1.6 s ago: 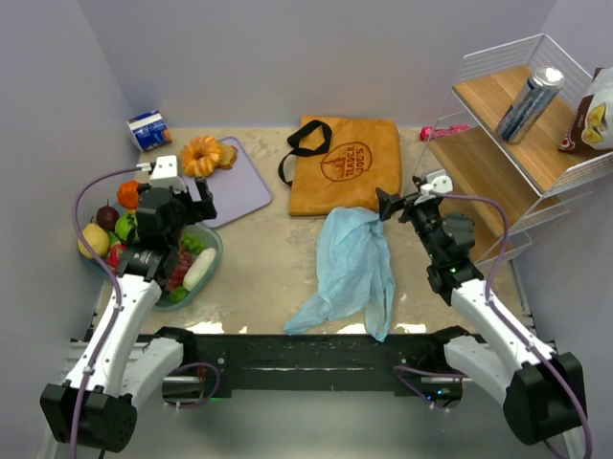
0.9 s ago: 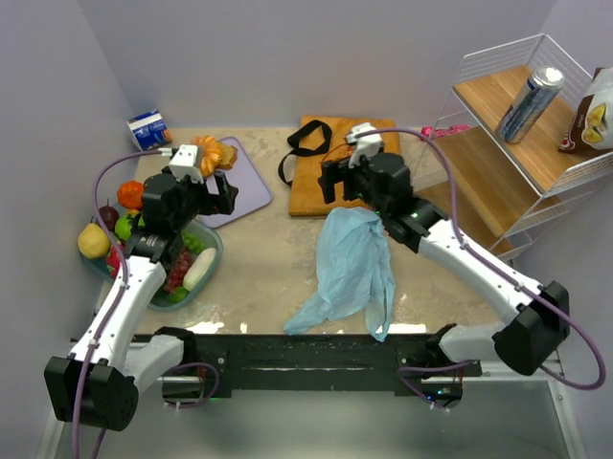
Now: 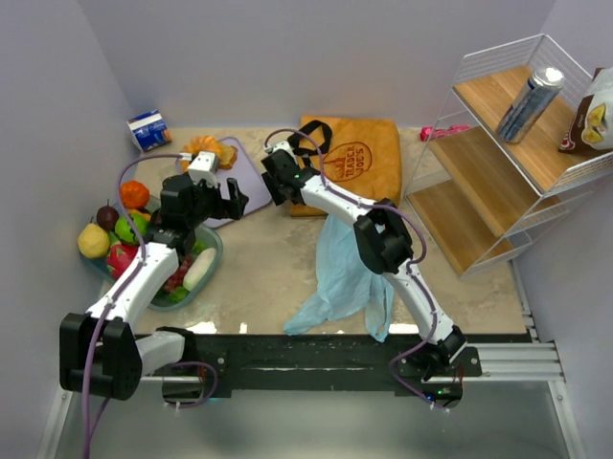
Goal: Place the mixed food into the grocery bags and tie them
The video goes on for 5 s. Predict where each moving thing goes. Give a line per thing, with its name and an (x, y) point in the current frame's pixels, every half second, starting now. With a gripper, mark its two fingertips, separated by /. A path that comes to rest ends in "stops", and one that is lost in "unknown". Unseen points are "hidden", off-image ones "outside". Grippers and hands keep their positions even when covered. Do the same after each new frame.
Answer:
orange canvas tote bag: (343, 165) (352, 165) (352, 169) (293, 205) (299, 252) (299, 254) (297, 254) (297, 245) (294, 231) (290, 227) (278, 216)
light blue plastic bag: (351, 273) (351, 276) (352, 278) (357, 283) (373, 314) (374, 315) (374, 315) (374, 315) (374, 315) (373, 299) (375, 243)
robot's left gripper: (218, 193)/(247, 198) (201, 198)/(232, 192) (205, 196)/(235, 190) (211, 187)/(240, 188) (210, 200)/(239, 214) (247, 200)/(264, 224) (282, 211)/(298, 231) (279, 197)/(280, 197) (270, 188)/(270, 188) (270, 186)/(270, 186) (261, 163)/(261, 163)
robot's right gripper: (287, 194)/(313, 182) (320, 190)/(320, 190) (313, 180)/(314, 180) (302, 144)/(302, 144) (322, 193)/(322, 193) (318, 199)/(318, 198) (313, 201)/(313, 201) (321, 218)/(351, 205) (361, 266)/(393, 269) (366, 290)/(392, 299) (381, 210)/(381, 210)

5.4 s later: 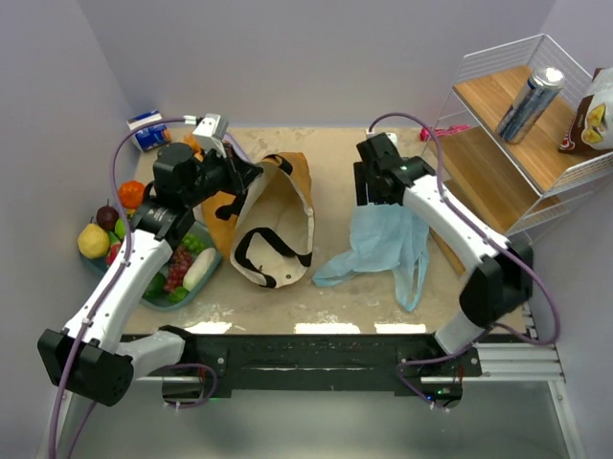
orange canvas tote bag: (263, 217) (268, 213) (272, 212) (284, 188) (285, 211) (295, 220) (306, 221) (288, 227) stops
robot's left gripper: (261, 168)/(261, 168) (263, 162)/(263, 162) (265, 160)/(265, 160) (255, 154)/(255, 154) (259, 169)/(259, 169) (270, 177)/(270, 177) (273, 179)/(273, 179) (276, 183)/(276, 183) stops
robot's right gripper: (368, 199)/(397, 196) (328, 253)/(352, 246) (304, 253)/(318, 249) (321, 208)/(322, 208) (324, 235)/(324, 234) (330, 231)/(333, 231) (365, 197)/(400, 194) (451, 159)/(500, 171) (482, 135)/(533, 151) (497, 125)/(541, 140) (500, 121)/(536, 134)

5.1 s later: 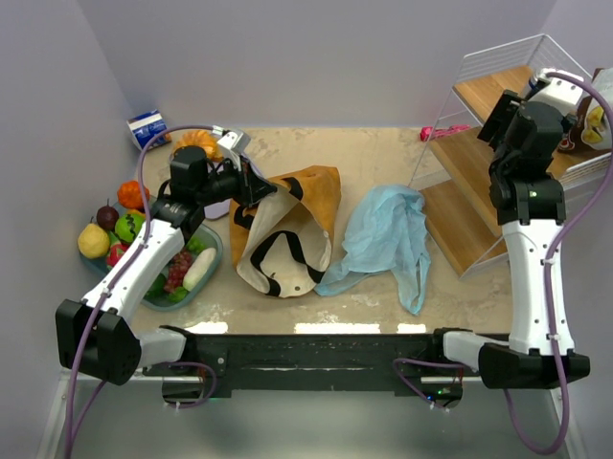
light blue plastic bag: (385, 245) (385, 245) (385, 245) (385, 245) (385, 245) (386, 245) (388, 245) (390, 245) (395, 247) (400, 250) (404, 252)
silver and blue drink can: (525, 104) (525, 103) (523, 100) (512, 91) (479, 89) (408, 121) (358, 173) (307, 225) (311, 226) (319, 223) (324, 222)
robot's left gripper: (275, 187)/(276, 187) (276, 187)/(276, 187) (276, 187)/(276, 187) (276, 187)/(276, 187) (276, 189)/(276, 189) (277, 190)/(277, 190) (277, 189)/(277, 189) (278, 191)/(278, 191) (294, 186)/(294, 186) (313, 177)/(313, 177) (311, 191)/(311, 191)
robot's right gripper: (502, 119)/(536, 133) (505, 113)/(536, 125) (504, 108)/(529, 116) (489, 103)/(514, 108) (457, 100)/(482, 100) (338, 167)/(357, 158) (278, 267)/(293, 255) (298, 253)/(315, 249) (299, 222)/(317, 220) (296, 222)/(314, 220) (308, 247)/(325, 244)

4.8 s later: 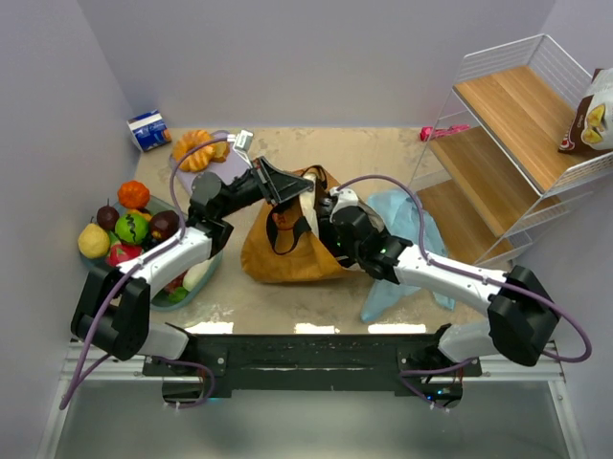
orange canvas tote bag: (301, 232) (286, 236) (279, 236) (280, 235) (283, 234) (288, 231) (294, 227) (301, 223) (318, 232) (332, 240) (332, 241)
silver and blue drink can: (324, 222) hidden (304, 239) (304, 240) (304, 241) (306, 239) (307, 235) (310, 233) (325, 239) (339, 245) (339, 245)
robot's left gripper: (313, 182)/(313, 182) (310, 206)/(310, 206) (301, 206)/(301, 206) (291, 204)/(291, 204) (289, 206)/(289, 206) (288, 206)/(288, 206) (288, 203)/(288, 203) (287, 185)/(287, 185) (281, 189)/(281, 189) (280, 203)/(280, 203) (280, 205)/(280, 205)
robot's right gripper: (307, 242)/(324, 239) (310, 260)/(327, 257) (295, 260)/(322, 252) (313, 243)/(342, 237) (329, 267)/(355, 269) (329, 268)/(348, 270) (343, 262)/(343, 262) (357, 206)/(358, 206) (364, 170)/(364, 170) (375, 161)/(418, 164) (515, 116)/(558, 142)

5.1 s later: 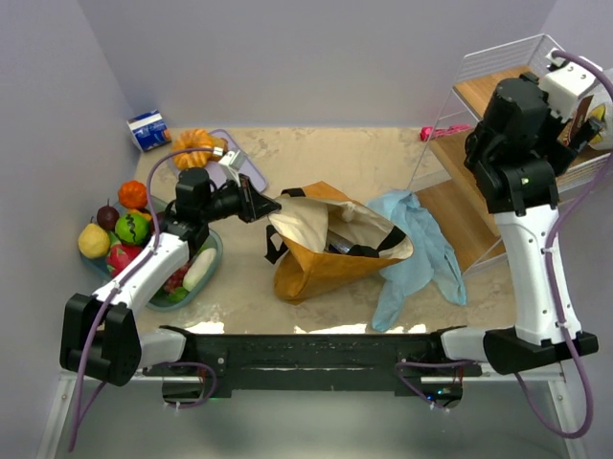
orange canvas tote bag: (332, 241) (334, 242) (334, 242) (334, 242) (334, 242) (330, 237) (321, 233) (314, 229) (308, 224) (307, 222) (299, 228)
brown and white chip bag: (596, 113) (600, 111) hidden hidden (584, 81) (433, 89) (342, 158) (331, 196) (328, 215) (309, 229) (313, 224)
robot's left gripper: (280, 205)/(280, 205) (280, 207)/(281, 207) (281, 208)/(282, 208) (282, 208)/(282, 208) (282, 209)/(282, 209) (282, 200)/(282, 200) (276, 190)/(276, 190) (274, 188)/(274, 188) (274, 175)/(274, 175) (280, 169)/(280, 169) (276, 171)/(276, 171)
robot's right gripper: (545, 114)/(586, 144) (599, 119)/outside (596, 106)/outside (610, 105)/outside (585, 92)/(587, 93) (400, 92)/(403, 91) (325, 213)/(326, 211) (318, 240)/(319, 238) (331, 253)/(332, 251) (317, 270)/(318, 268) (318, 261)/(319, 259)

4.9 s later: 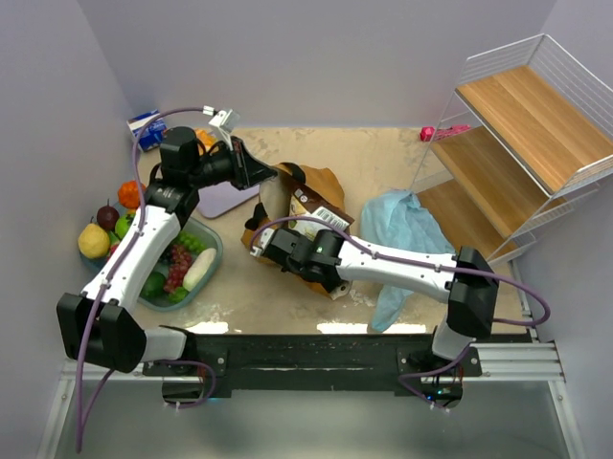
orange canvas tote bag: (300, 228) (292, 227) (289, 220) (289, 214) (291, 199) (295, 193) (309, 203) (324, 210) (326, 211) (327, 191) (325, 187)
brown and white chip bag: (314, 224) (308, 224) (303, 222) (300, 215) (292, 199) (293, 197) (304, 204) (316, 208) (320, 208) (326, 188) (326, 185)
robot's left gripper: (276, 171)/(276, 171) (275, 168)/(275, 168) (274, 160)/(274, 160) (273, 160)/(273, 160) (272, 157)/(272, 157) (273, 136)/(273, 136) (283, 142)/(284, 143) (254, 133)/(285, 151) (284, 202)/(291, 207) (292, 166)/(293, 167) (286, 167)/(287, 167)
robot's right gripper: (318, 262)/(319, 259) (298, 267)/(313, 242) (329, 283)/(345, 273) (324, 276)/(332, 273) (329, 265)/(329, 265) (328, 223)/(328, 223) (331, 222)/(331, 222) (327, 222)/(327, 222) (326, 224)/(327, 224) (329, 212)/(329, 212) (327, 214)/(327, 214)

